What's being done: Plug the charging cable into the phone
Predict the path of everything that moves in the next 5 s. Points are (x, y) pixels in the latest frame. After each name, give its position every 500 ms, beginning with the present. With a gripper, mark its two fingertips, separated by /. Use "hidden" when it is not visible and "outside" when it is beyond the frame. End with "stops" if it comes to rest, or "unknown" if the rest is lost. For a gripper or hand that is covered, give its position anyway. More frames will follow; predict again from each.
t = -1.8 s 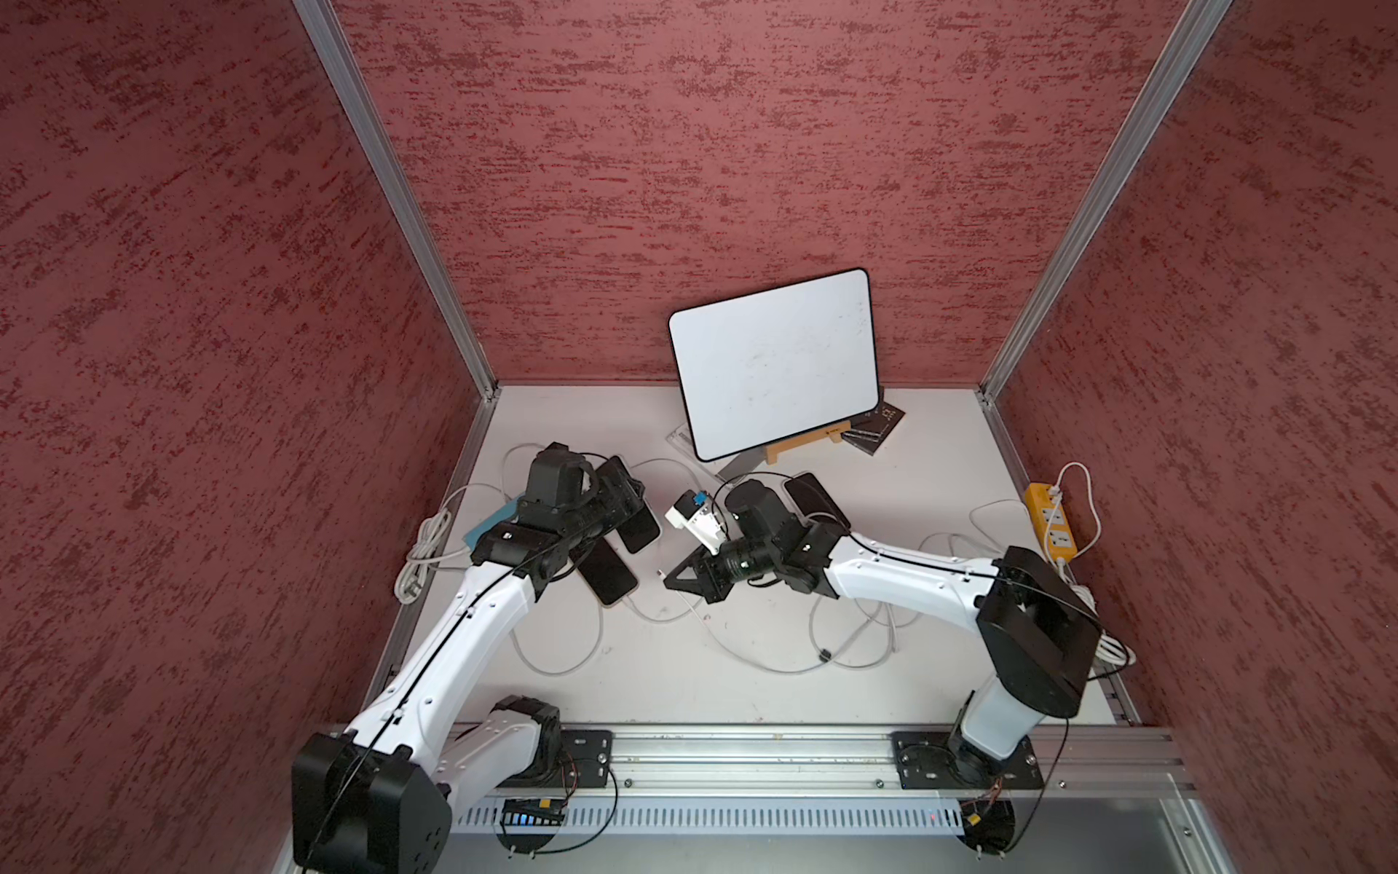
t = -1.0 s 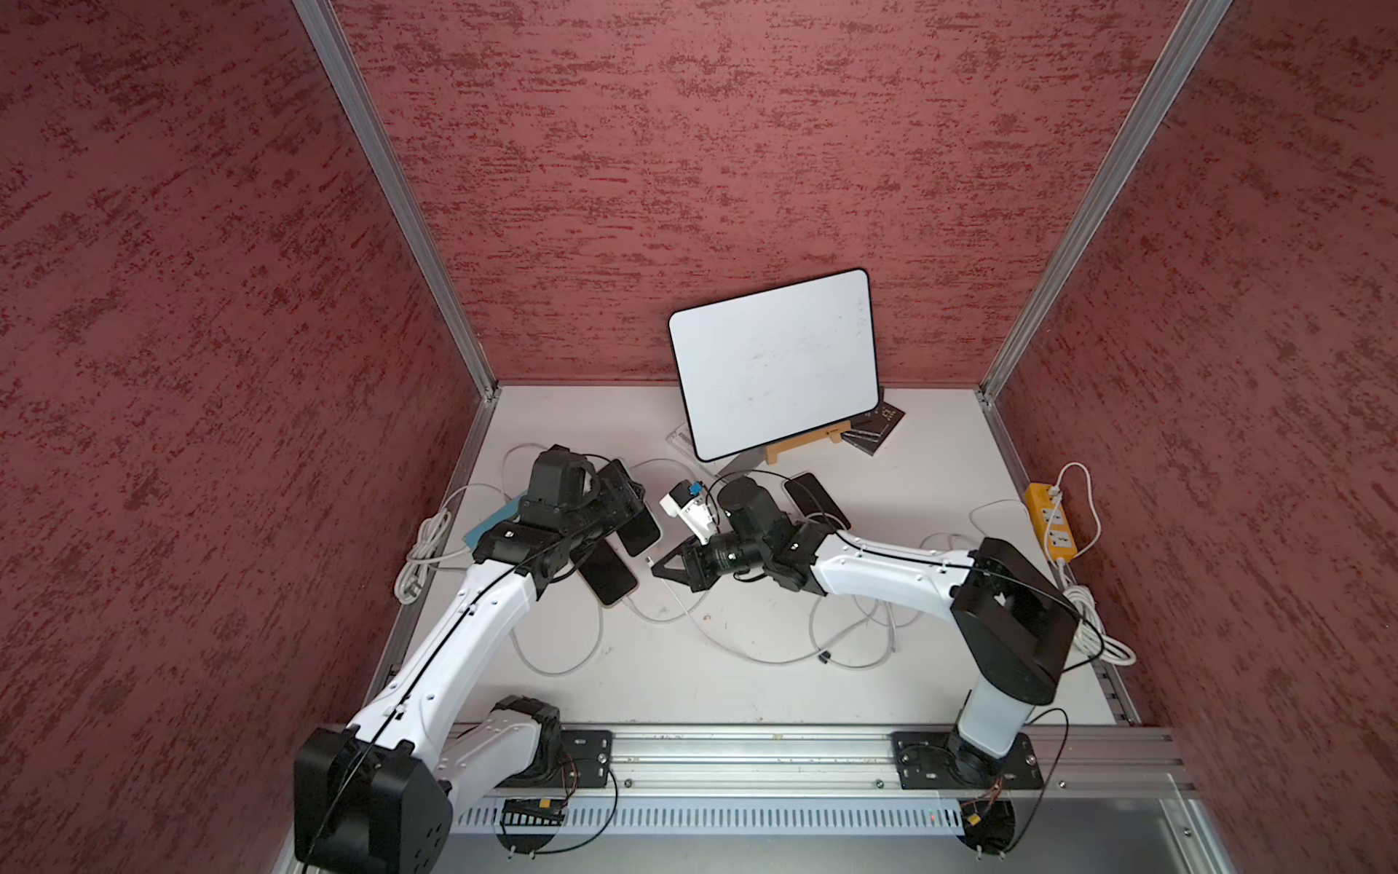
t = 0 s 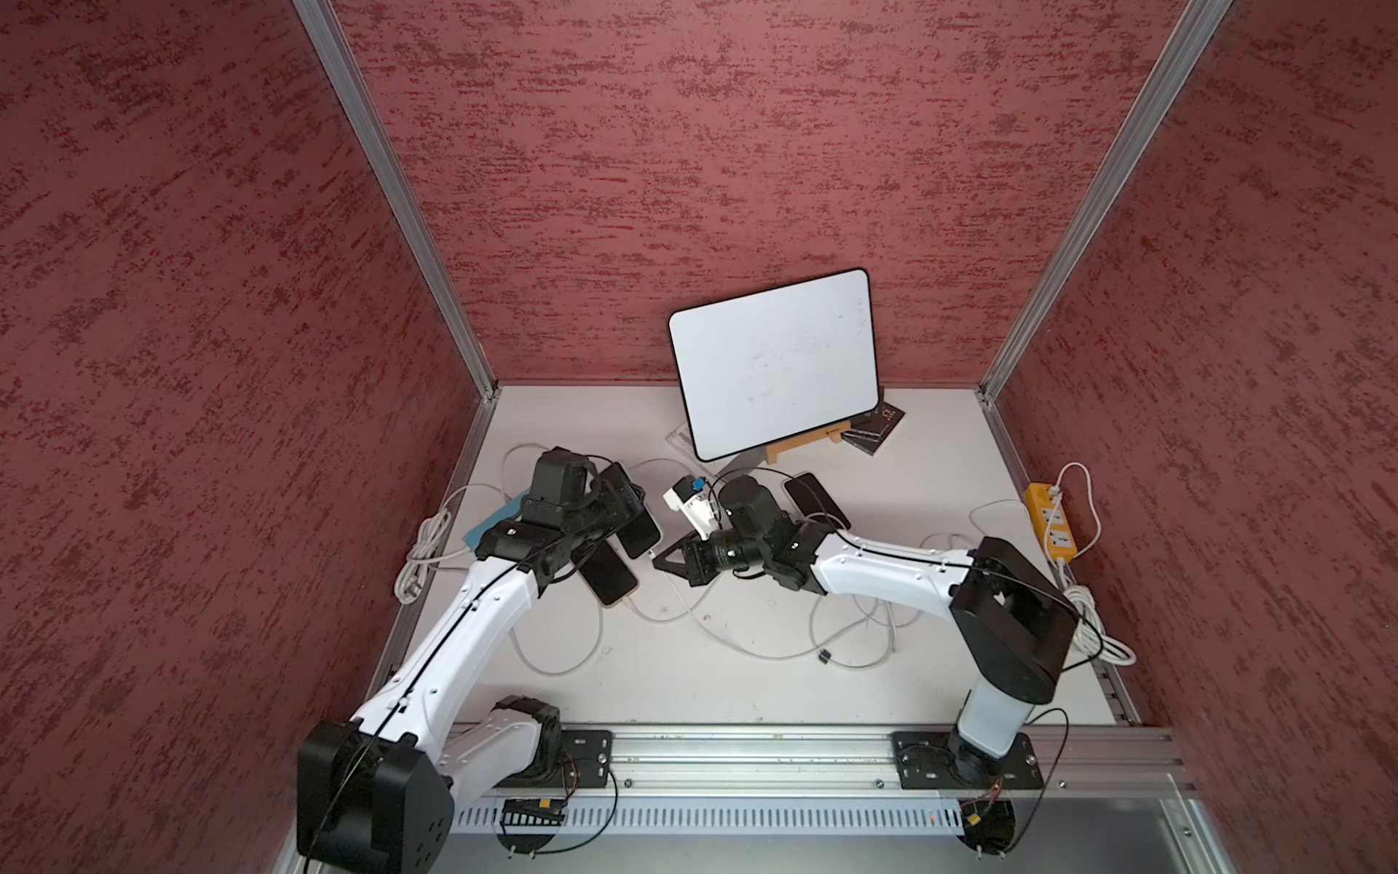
black phone: (629, 509) (629, 511) (629, 518) (633, 524) (652, 537) stops
white-edged phone: (817, 505) (817, 505) (817, 505) hidden hidden hidden (819, 508) (829, 524) (816, 505) (770, 506) (745, 508)
robot's left gripper: (611, 519)/(643, 493) (611, 521)/(642, 495) (610, 521)/(641, 494) (615, 534)/(647, 507) (635, 540)/(668, 517) (620, 525)/(664, 498) (620, 536)/(665, 510) (622, 534)/(666, 507) (628, 535)/(669, 511) (657, 501)/(690, 480) (687, 528)/(714, 522)
robot's right gripper: (656, 560)/(658, 559) (656, 558)/(658, 557) (653, 554)/(655, 553) (696, 534)/(714, 525) (772, 525)/(802, 519) (795, 507)/(833, 503) (790, 496)/(834, 489) (807, 520)/(845, 514) (802, 513)/(839, 506) (750, 480)/(780, 468) (733, 503)/(760, 499)

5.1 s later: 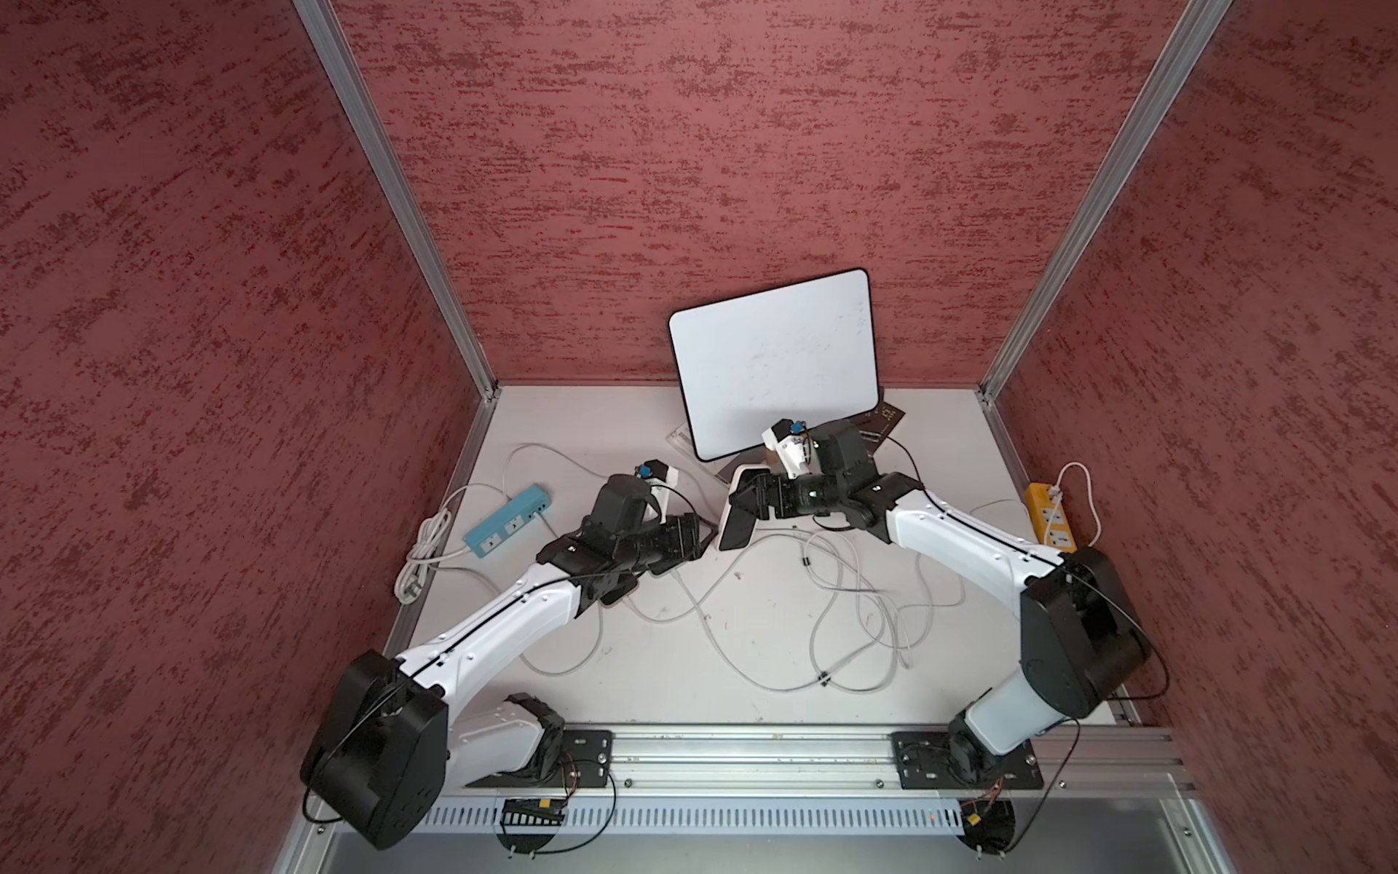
white-edged phone: (741, 507) (737, 511) (713, 502) (680, 499) (643, 506) stops
robot's left gripper: (690, 533)/(718, 531) (724, 516)/(742, 519) (735, 518)/(740, 519) (643, 500)/(648, 498) (642, 514)/(647, 511) stops
robot's right gripper: (731, 499)/(757, 497) (727, 505)/(751, 504) (725, 501)/(750, 501) (776, 485)/(814, 476) (785, 556)/(791, 554) (787, 548)/(798, 545) (788, 543)/(800, 539) (791, 549)/(802, 546) (792, 558)/(804, 554) (793, 555)/(801, 552) (774, 591)/(775, 590)

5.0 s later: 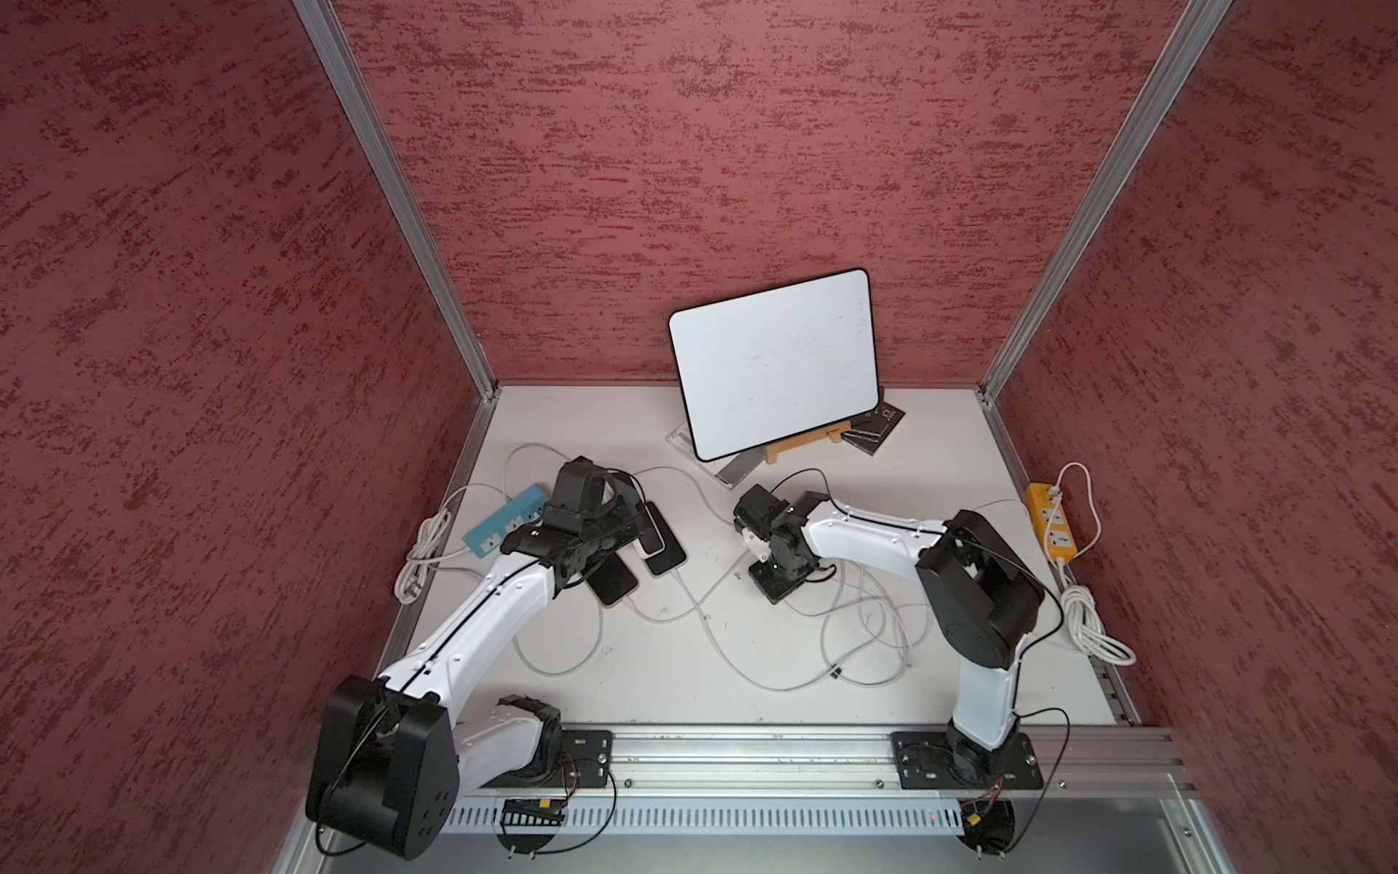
robot's right gripper: (774, 592)/(775, 590) (753, 603)/(767, 591) (751, 599)/(760, 590) (748, 596)/(757, 587) (751, 596)/(758, 589) (752, 597)/(760, 589) (752, 597)/(760, 589) (752, 598)/(762, 590) (754, 598)/(762, 591) (756, 600)/(761, 597) (713, 597)/(717, 593)

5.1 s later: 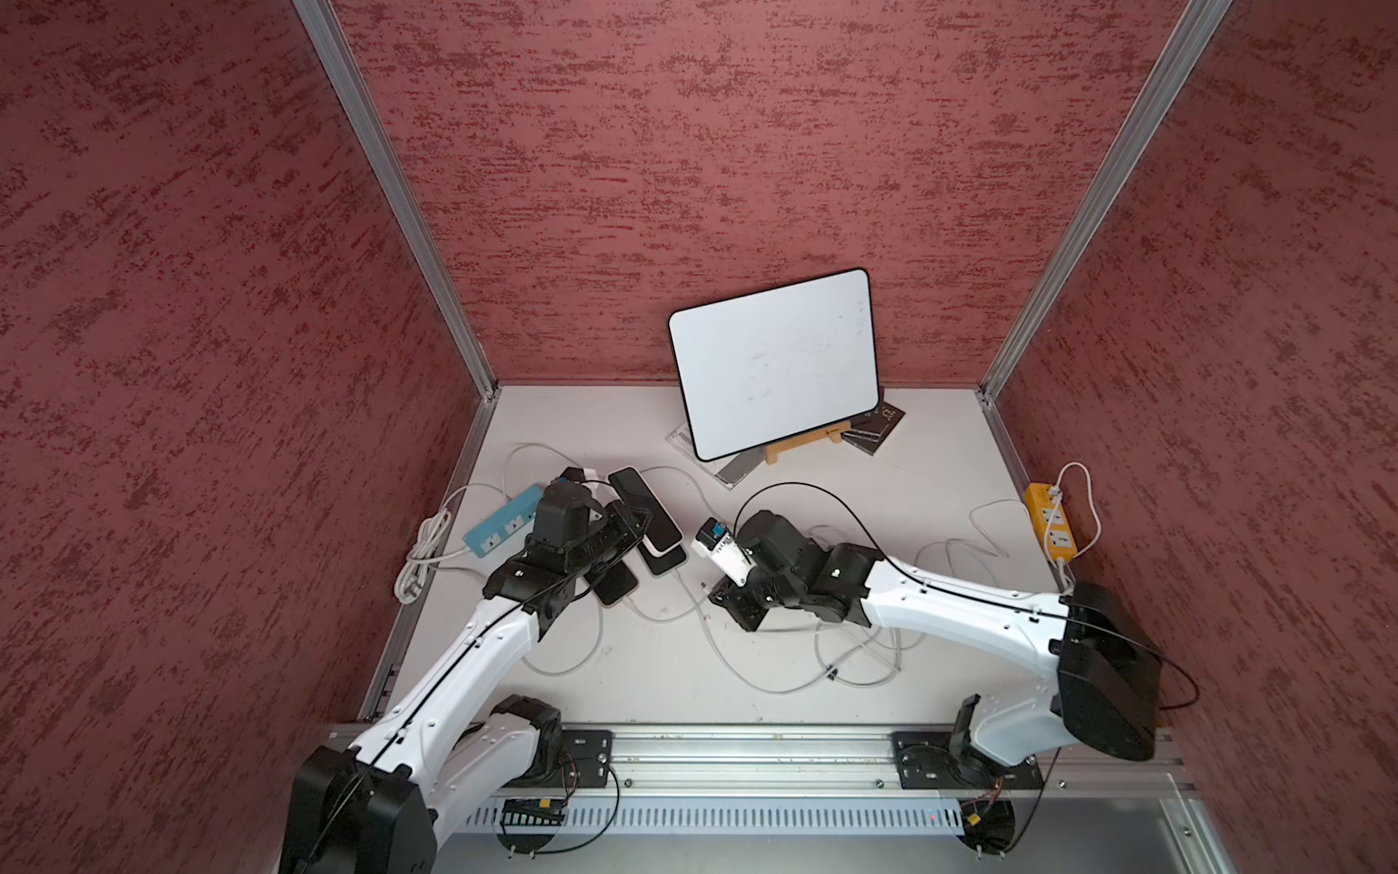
robot's right gripper: (710, 601)/(713, 596) (684, 586)/(688, 581) (678, 574)/(682, 570) (683, 574)/(687, 569) (683, 567)/(687, 564) stops

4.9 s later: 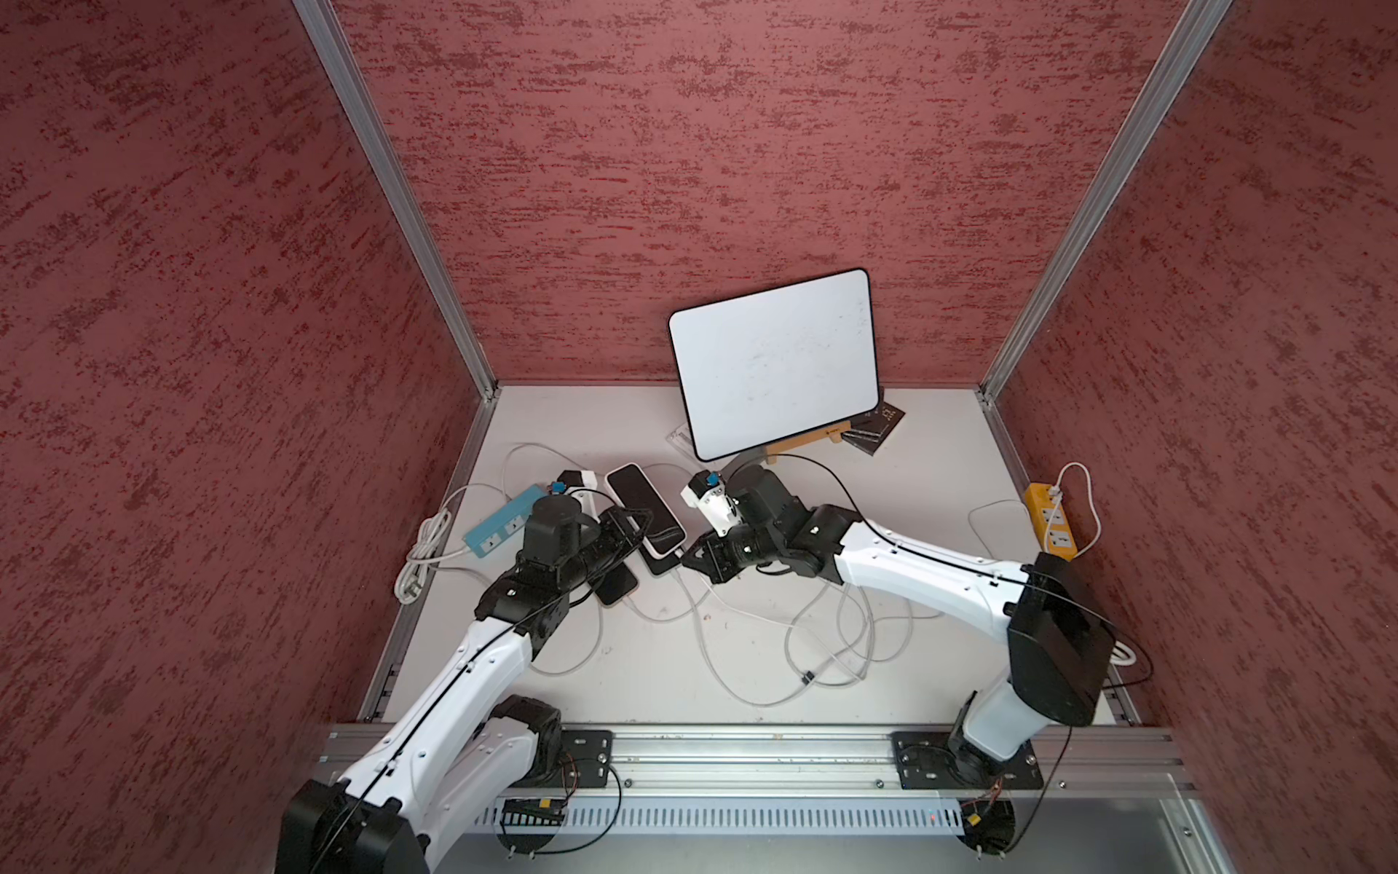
white-edged phone: (644, 509) (642, 527) (642, 535) (618, 533) (600, 540) (599, 540) (598, 540) (601, 540) (601, 540) (611, 522) (627, 487)
robot's left gripper: (650, 518)/(653, 515) (647, 533)/(650, 529) (645, 541)/(647, 536) (622, 540)/(624, 535) (602, 547)/(605, 542) (600, 548)/(603, 543) (601, 548)/(604, 544) (602, 549)/(605, 544) (603, 549)/(606, 544) (616, 527)/(618, 523) (632, 495)/(633, 492)
robot's right gripper: (684, 559)/(688, 556) (681, 550)/(685, 548) (693, 558)/(695, 556) (707, 564)/(713, 559) (717, 576)/(738, 555) (706, 580)/(719, 570) (707, 576)/(718, 570) (707, 576)/(716, 572) (708, 576)/(711, 575) (694, 563)/(695, 561) (683, 570)/(684, 568)

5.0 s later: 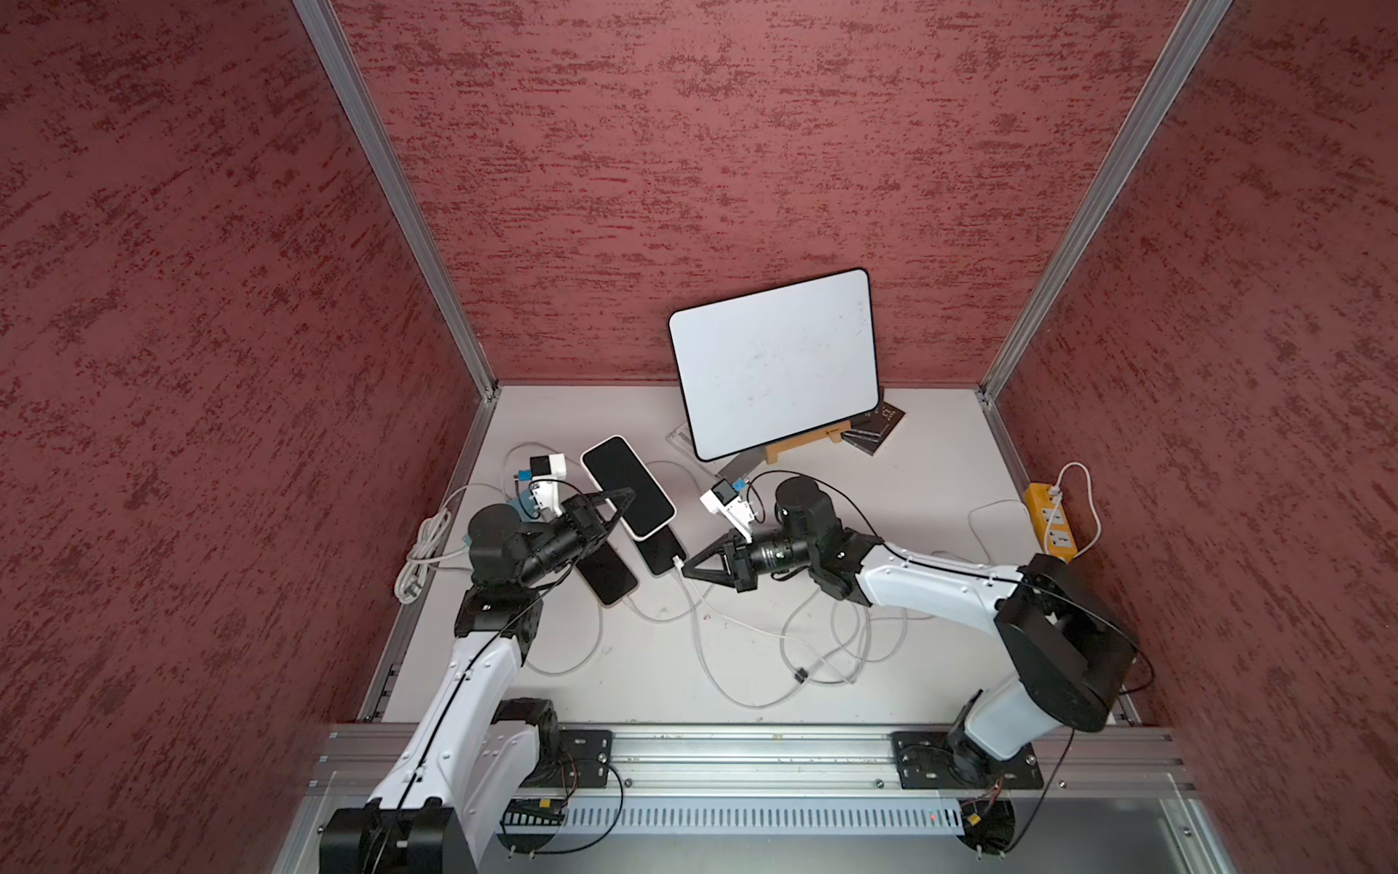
white-edged phone: (627, 487) (665, 482) (676, 475) (682, 476) (684, 478) (685, 479) (688, 481) (689, 483) (692, 492) (700, 501) (712, 509)
robot's left gripper: (632, 495)/(633, 492) (674, 491)/(674, 489) (679, 483)/(679, 481) (685, 485)/(685, 484) (687, 486)/(687, 485) (687, 487)/(687, 486) (691, 489)/(691, 488) (691, 492)/(691, 491) (689, 492)/(690, 491) (696, 501)/(697, 499) (719, 531)/(721, 528)
robot's right gripper: (683, 570)/(684, 568) (705, 554)/(705, 553) (710, 547)/(710, 545) (708, 545)/(708, 544) (710, 542)/(710, 541) (711, 540)/(711, 539) (712, 540)/(711, 539) (712, 539)/(712, 539) (711, 536)/(711, 536) (738, 538)/(740, 533) (784, 526)/(796, 524)

